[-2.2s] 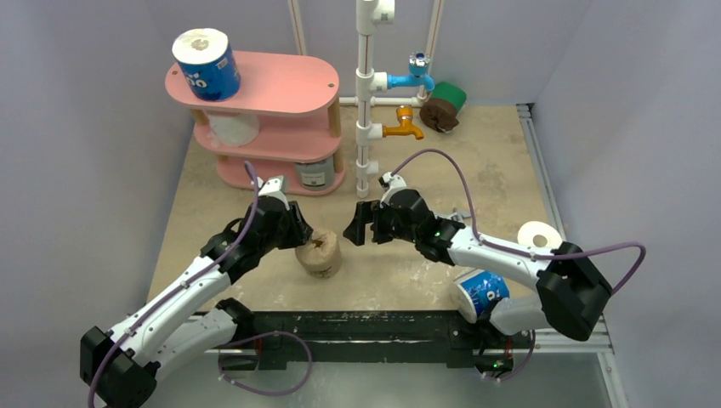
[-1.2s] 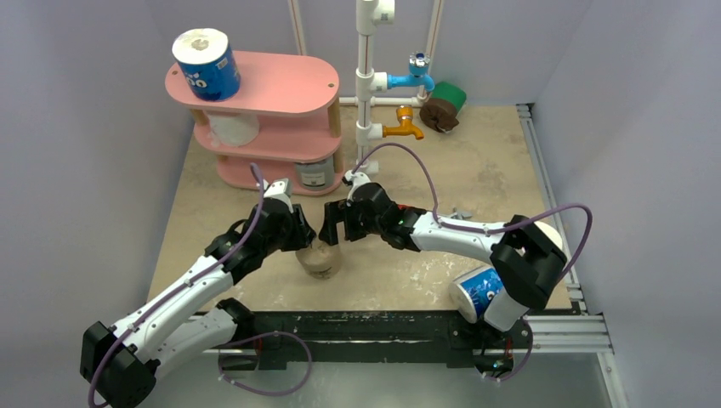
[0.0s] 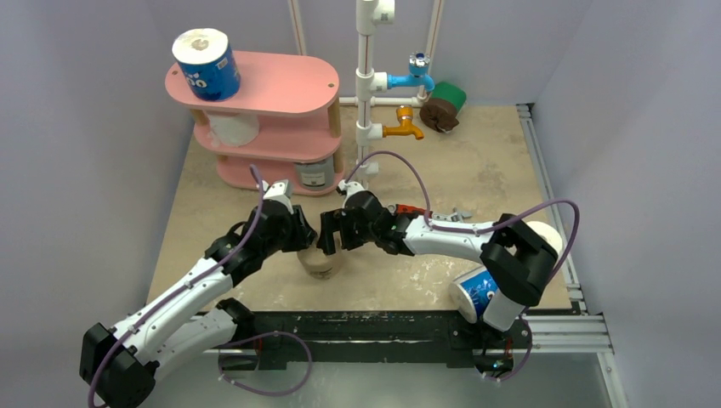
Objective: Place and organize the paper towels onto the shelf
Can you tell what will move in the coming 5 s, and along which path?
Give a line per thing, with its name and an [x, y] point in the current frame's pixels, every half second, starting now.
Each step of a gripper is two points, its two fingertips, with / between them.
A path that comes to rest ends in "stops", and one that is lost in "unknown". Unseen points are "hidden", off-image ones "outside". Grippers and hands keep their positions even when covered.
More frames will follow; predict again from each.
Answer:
robot's left gripper: [306, 234]/[315, 233] [293, 229]/[312, 226] [285, 231]/[304, 227] [294, 233]/[310, 229] [301, 240]/[311, 238] [302, 243]/[312, 241] [291, 242]/[301, 240] [289, 244]/[300, 242] [292, 245]/[303, 243] [294, 246]/[305, 243] [310, 253]/[320, 252]
robot's right gripper: [319, 247]/[344, 238] [319, 245]/[345, 237] [320, 245]/[346, 237] [320, 245]/[346, 237] [322, 246]/[348, 237] [321, 237]/[349, 227] [319, 237]/[347, 226] [314, 233]/[342, 223] [316, 240]/[344, 230] [323, 244]/[350, 234] [325, 245]/[352, 235]

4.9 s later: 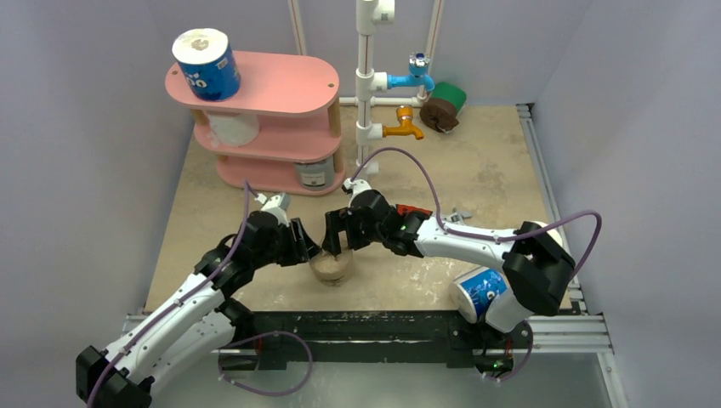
robot's right gripper: [325, 245]/[352, 235] [331, 249]/[358, 238] [339, 255]/[366, 244] [328, 237]/[356, 226] [329, 247]/[356, 235] [337, 256]/[363, 243] [335, 248]/[362, 235] [341, 241]/[369, 228] [337, 242]/[364, 231] [338, 252]/[364, 240] [332, 253]/[358, 241]

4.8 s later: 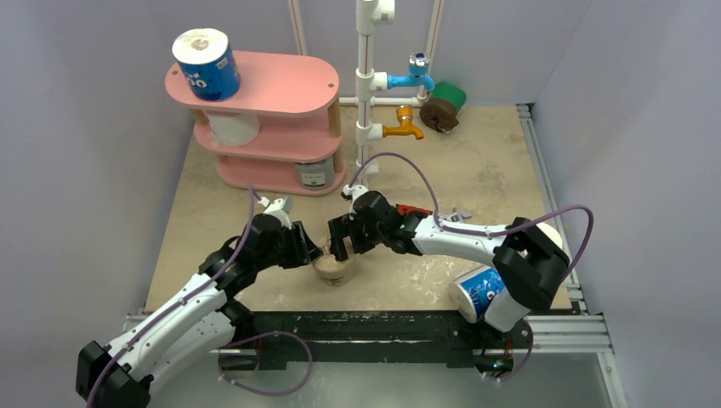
tan paper-wrapped roll: [333, 261] [332, 260] [331, 259] [330, 258] [329, 257] [327, 256] [327, 256] [327, 256] [327, 256] [327, 256] [299, 231]
robot's left gripper: [311, 253]/[321, 252] [305, 245]/[320, 243] [310, 251]/[324, 248] [310, 250]/[324, 247] [305, 250]/[320, 248] [291, 241]/[311, 238] [280, 244]/[308, 239] [302, 244]/[326, 243] [306, 248]/[326, 247] [310, 250]/[323, 250] [284, 239]/[294, 236]
robot's right gripper: [332, 253]/[358, 241] [330, 252]/[356, 240] [325, 247]/[351, 236] [332, 242]/[361, 230] [332, 229]/[362, 217] [359, 226]/[390, 216] [377, 226]/[409, 218] [380, 230]/[412, 222] stops

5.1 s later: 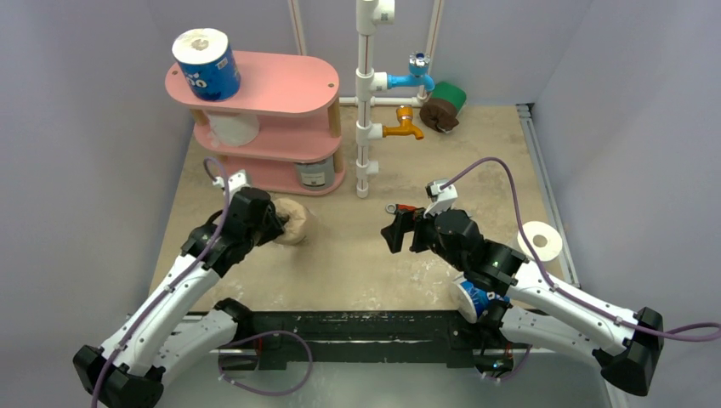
tan paper-wrapped roll: [288, 221] [264, 207] [260, 199] [268, 185] [272, 181] stops
robot's left gripper: [271, 227]/[280, 222] [248, 220]/[252, 212] [248, 209]/[250, 200] [255, 194]/[257, 185] [263, 189]/[264, 181] [265, 188]/[268, 174] [264, 187]/[267, 171] [266, 186]/[270, 170] [269, 181]/[274, 165] stops

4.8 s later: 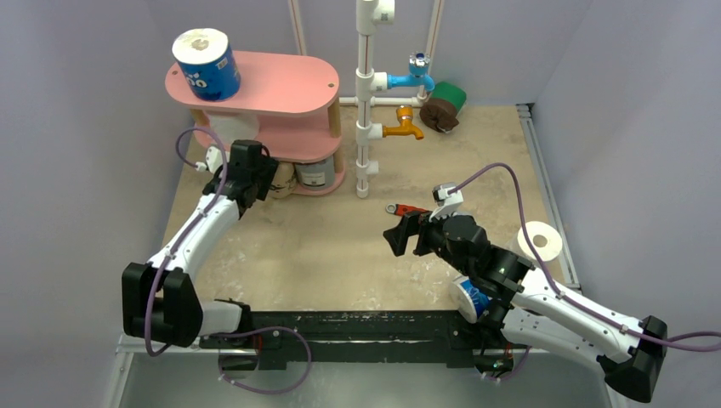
robot's left gripper: [266, 182]/[273, 163] [252, 190]/[264, 172] [257, 212]/[260, 210] [267, 202]/[267, 202] [264, 197]/[265, 197] [268, 191]/[268, 191] [269, 184]/[270, 183] [269, 182]/[270, 182] [250, 192]/[253, 187] [251, 228]/[263, 218] [263, 249]/[277, 238]
robot's right gripper: [384, 232]/[415, 224] [384, 232]/[415, 224] [384, 232]/[415, 224] [385, 231]/[415, 224] [386, 230]/[417, 223] [386, 230]/[417, 223] [386, 230]/[417, 223] [386, 230]/[417, 223] [387, 230]/[418, 224] [402, 217]/[435, 219] [433, 181]/[460, 199]

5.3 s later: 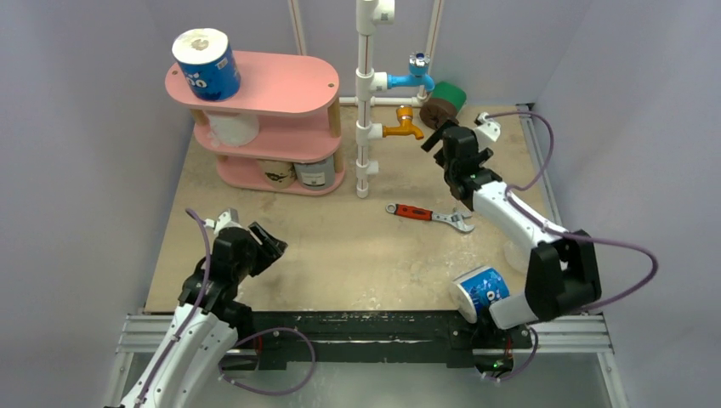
green and brown roll: [443, 107] [443, 107] [443, 107] [443, 107] [443, 107] [439, 109] [431, 112] [418, 121] [409, 127] stops
robot's left gripper: [270, 256]/[284, 244] [274, 259]/[288, 248] [276, 259]/[290, 246] [277, 257]/[290, 245] [278, 260]/[291, 248] [280, 260]/[293, 248] [282, 258]/[295, 246] [285, 258]/[297, 246] stops
robot's right gripper: [434, 139]/[461, 159] [448, 117]/[468, 140] [443, 103]/[458, 126] [448, 107]/[463, 131] [473, 78]/[479, 105] [463, 90]/[466, 117] [449, 94]/[454, 120] [428, 108]/[437, 133] [433, 102]/[445, 126] [421, 93]/[437, 110] [407, 114]/[425, 129]

